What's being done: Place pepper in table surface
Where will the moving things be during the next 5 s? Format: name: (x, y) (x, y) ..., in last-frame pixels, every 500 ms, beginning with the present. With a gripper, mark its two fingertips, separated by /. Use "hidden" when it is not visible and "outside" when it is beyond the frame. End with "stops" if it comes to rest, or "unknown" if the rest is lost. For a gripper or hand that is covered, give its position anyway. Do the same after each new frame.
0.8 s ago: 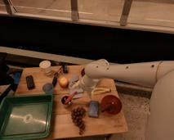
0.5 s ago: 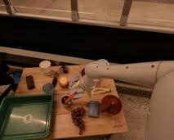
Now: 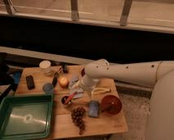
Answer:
red chili pepper: (70, 98) (70, 98) (70, 98) (70, 98) (70, 98) (70, 98) (70, 95) (73, 89) (78, 81) (81, 89) (82, 97)
robot's right gripper: (75, 88)/(92, 97) (75, 88)/(92, 97) (75, 88)/(92, 97) (73, 89)/(90, 97) (68, 90)/(85, 97) (68, 92)/(79, 96) (74, 92)/(75, 92) (76, 83)/(77, 83) (82, 74)/(83, 75) (85, 82)/(86, 83) (85, 90)/(89, 94)

